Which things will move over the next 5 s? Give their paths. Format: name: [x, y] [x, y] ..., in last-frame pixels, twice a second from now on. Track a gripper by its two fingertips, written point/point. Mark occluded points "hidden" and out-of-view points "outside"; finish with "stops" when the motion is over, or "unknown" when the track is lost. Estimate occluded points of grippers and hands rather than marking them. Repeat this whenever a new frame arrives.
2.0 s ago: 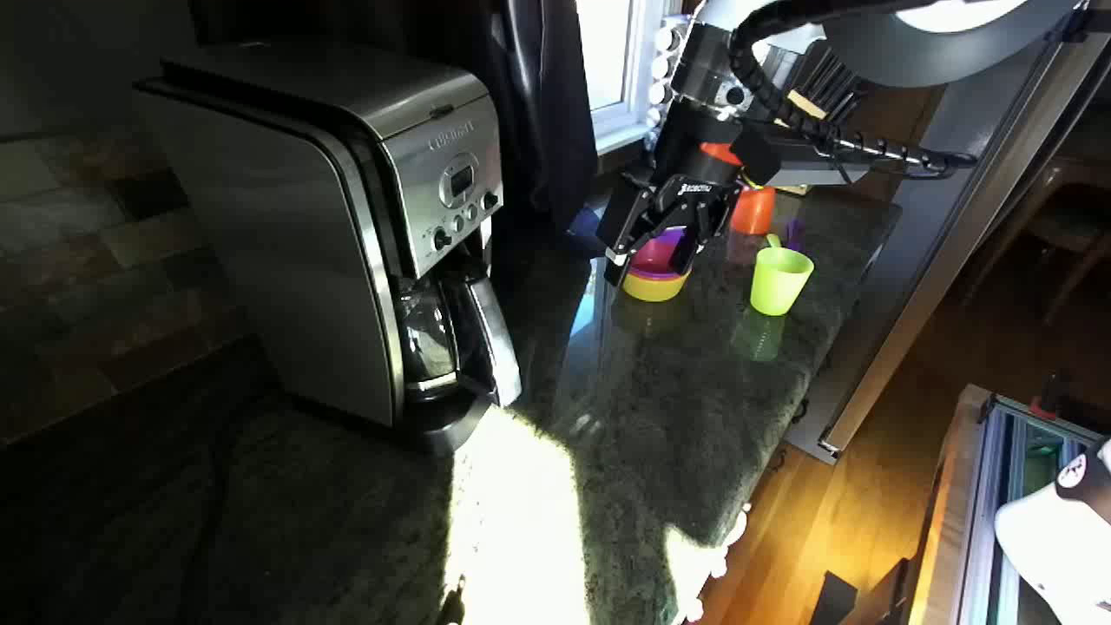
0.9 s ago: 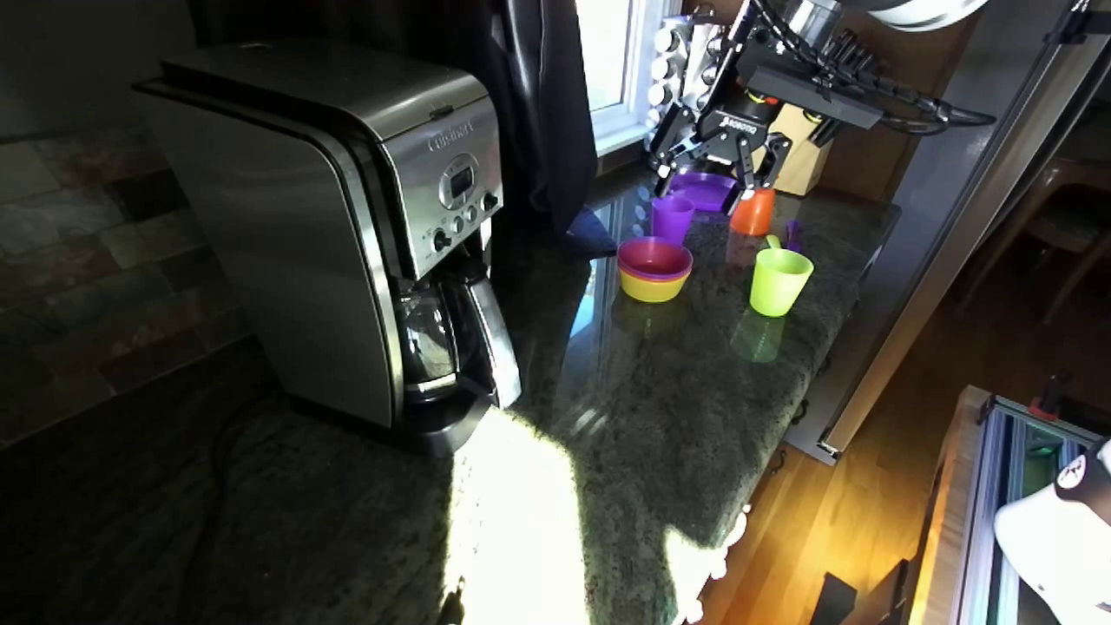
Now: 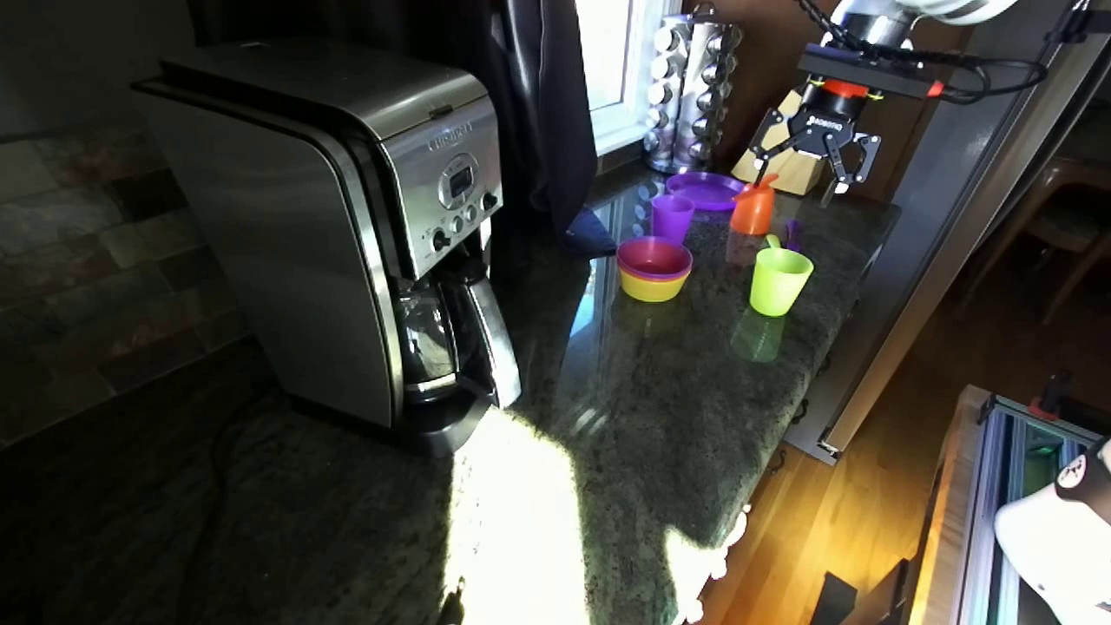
lime green plastic cup: [779, 281] [779, 281] [779, 281] [779, 281] [779, 281] [779, 281] [771, 268] [761, 254] [752, 240] [759, 238] [771, 240]
gripper: [821, 207]/[759, 190] [821, 227]/[763, 211] [822, 245]/[765, 230] [817, 265]/[760, 253] [810, 282]/[753, 272] [800, 295]/[742, 285] [786, 306]/[736, 297] [771, 292]/[732, 284] [765, 264]/[726, 254] [785, 257]/[748, 247] [798, 254]/[760, 246]

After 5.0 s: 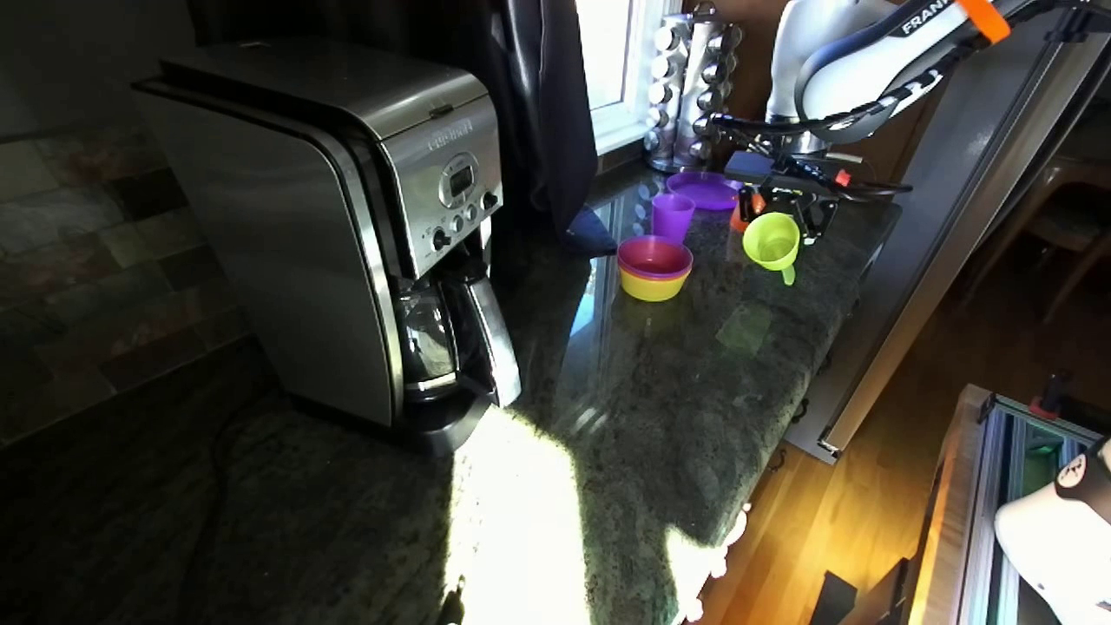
lime green plastic cup: [771, 240] [764, 253] [752, 270] [739, 284] [731, 281] [726, 279] [728, 280] [731, 282] [735, 284] [725, 284] [727, 273]
gripper: [798, 254]/[760, 246] [790, 265]/[753, 257] [785, 272]/[746, 262] [787, 272]/[735, 258] [794, 268]/[740, 252] [793, 273]/[740, 253] [785, 274]/[734, 252] [779, 272]/[728, 250] [766, 280]/[715, 259] [748, 287]/[712, 273] [742, 274]/[707, 262]

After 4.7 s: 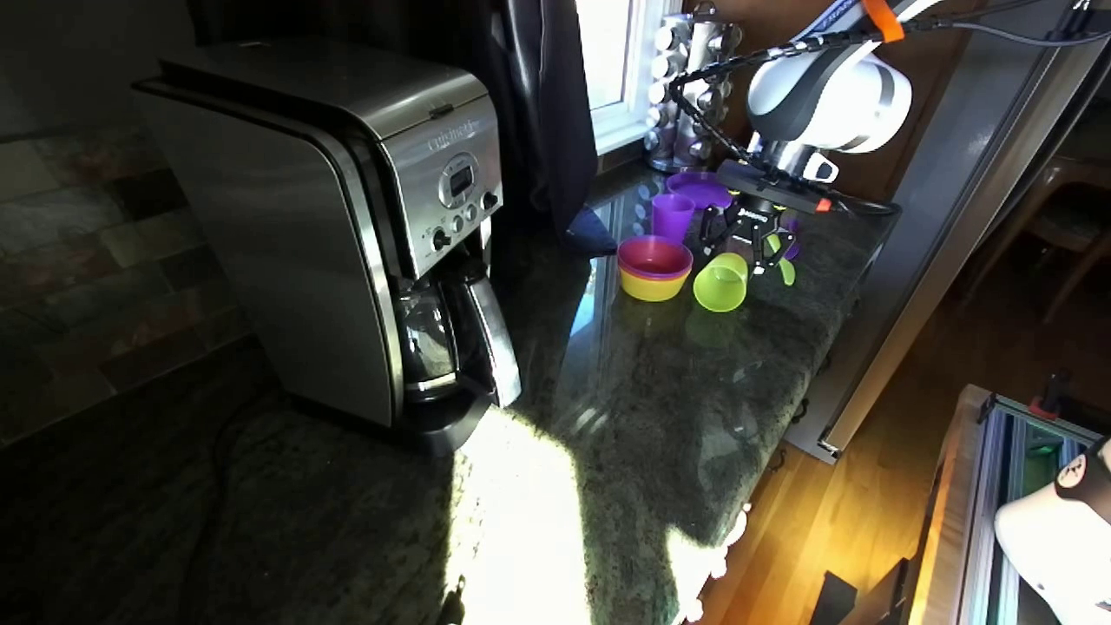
lime green plastic cup: [720, 283] [731, 269] [752, 251] [777, 233] [793, 243] [790, 243] [774, 241] [759, 244] [747, 252] stops
gripper: [744, 284]/[710, 272] [747, 268]/[712, 255] [782, 234]/[745, 222] [803, 223]/[765, 210] [824, 227]/[785, 216] [819, 226]/[780, 215] [803, 225]/[766, 214] [788, 226]/[752, 216] [775, 227]/[739, 218] [776, 227]/[724, 213] [785, 218]/[733, 202]

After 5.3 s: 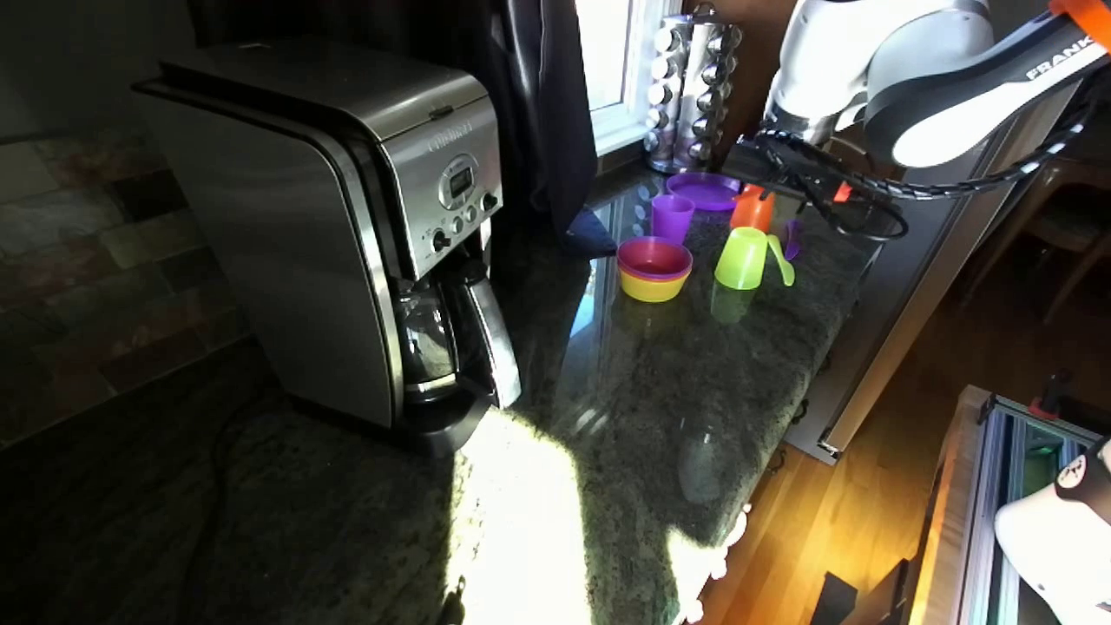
gripper: [797, 207]/[743, 189] [819, 220]/[763, 199] [822, 220]/[766, 198] [842, 209]/[784, 192] [863, 205]/[806, 195] [855, 213]/[801, 206] [846, 222]/[793, 216] [835, 235]/[783, 231] [823, 245]/[772, 242] [811, 252]/[761, 249] [803, 257]/[757, 254]

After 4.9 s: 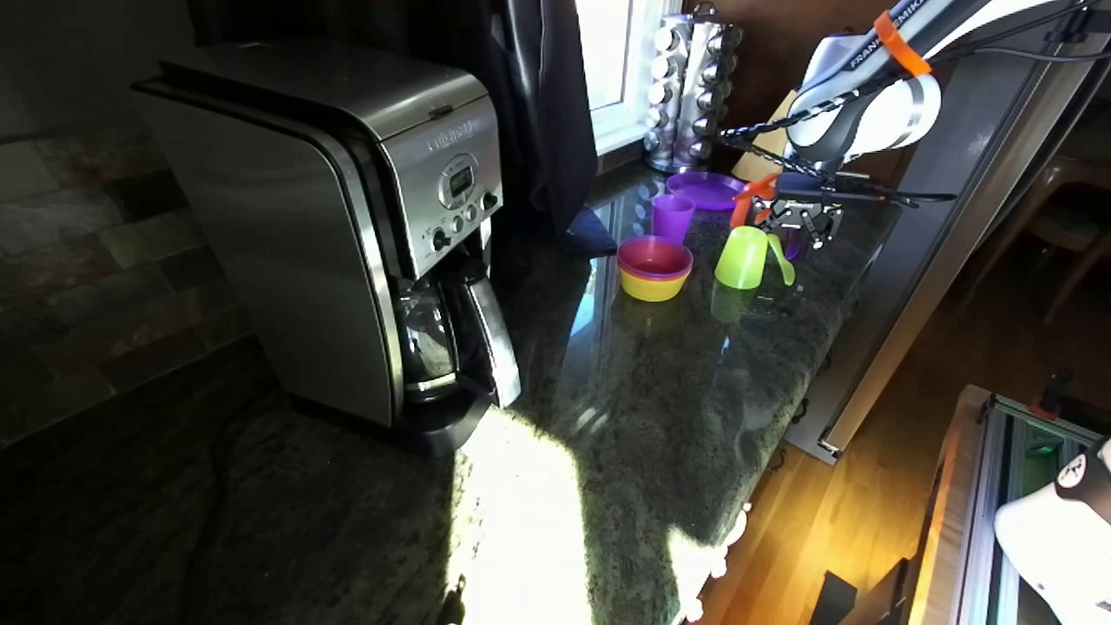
green plastic knife: [781, 259] [781, 259] [781, 259] [772, 257] [766, 258] [767, 258] [772, 254] [780, 248] [780, 238] [772, 217] [761, 219]
gripper: [803, 257]/[757, 253] [801, 259]/[755, 255] [790, 260]/[754, 257] [777, 258]/[756, 256] [770, 257]/[760, 256] [771, 257]/[763, 256] [772, 252]/[763, 251] [782, 247]/[773, 247] [783, 238]/[774, 238] [776, 215]/[767, 216] [762, 218]/[753, 219]

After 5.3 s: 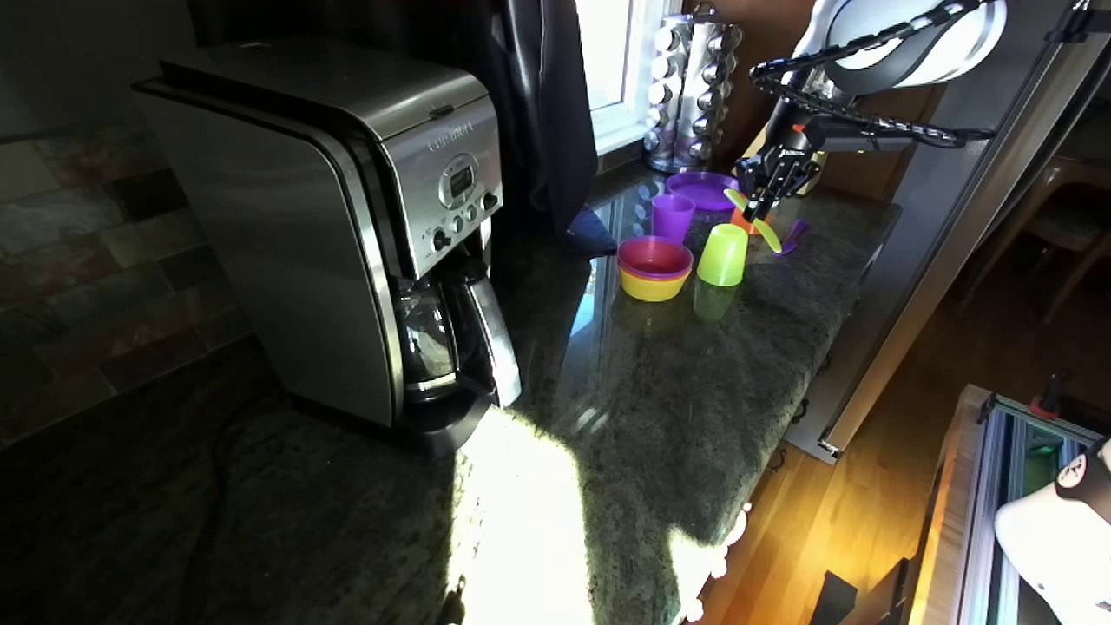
green plastic knife: [755, 220] [746, 217] [737, 221] [734, 227] [733, 227] [733, 227] [732, 227] [730, 228] [725, 229] [717, 230] [719, 248]
gripper: [756, 219]/[748, 220] [748, 216]/[740, 217] [740, 219]/[732, 220] [736, 225]/[728, 226] [734, 225]/[726, 227] [734, 225]/[726, 227] [733, 225]/[725, 226] [731, 226]/[723, 227] [732, 226]/[722, 227] [743, 222]/[712, 226] [740, 220]/[714, 223]

